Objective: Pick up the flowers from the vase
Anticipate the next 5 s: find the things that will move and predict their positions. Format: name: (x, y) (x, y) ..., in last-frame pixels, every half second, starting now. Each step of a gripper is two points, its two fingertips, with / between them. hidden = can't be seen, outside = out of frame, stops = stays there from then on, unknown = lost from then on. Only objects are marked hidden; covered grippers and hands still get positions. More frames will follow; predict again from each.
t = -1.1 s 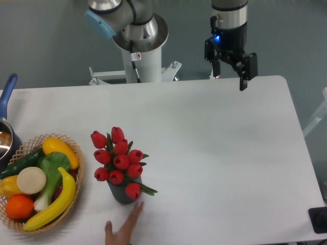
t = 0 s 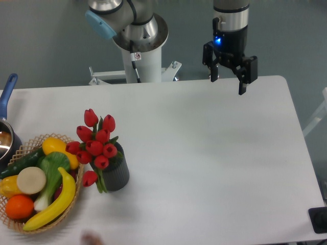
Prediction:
gripper: (240, 93)/(214, 81) (235, 95)/(208, 84) (220, 108)/(192, 97) (199, 118)/(172, 105) (165, 128)/(140, 110) (143, 133)/(120, 112) (126, 145)/(107, 123) (123, 152)/(102, 130) (118, 159)/(97, 136) (112, 167)/(93, 143) (109, 169)/(92, 146)

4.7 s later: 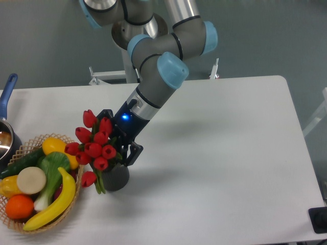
red tulip bouquet: (95, 151) (94, 152) (93, 154) (92, 151) (90, 145) (87, 134) (84, 122) (88, 113) (98, 98) (136, 86) (204, 82)
gripper: (111, 169)/(92, 144) (107, 168)/(92, 149) (103, 166)/(93, 152) (104, 165)/(95, 153) (99, 159)/(90, 147) (95, 145)/(85, 134) (91, 139)/(80, 127) (96, 136)/(83, 124) (101, 120)/(85, 109) (143, 111)/(125, 101) (208, 104)/(188, 98)

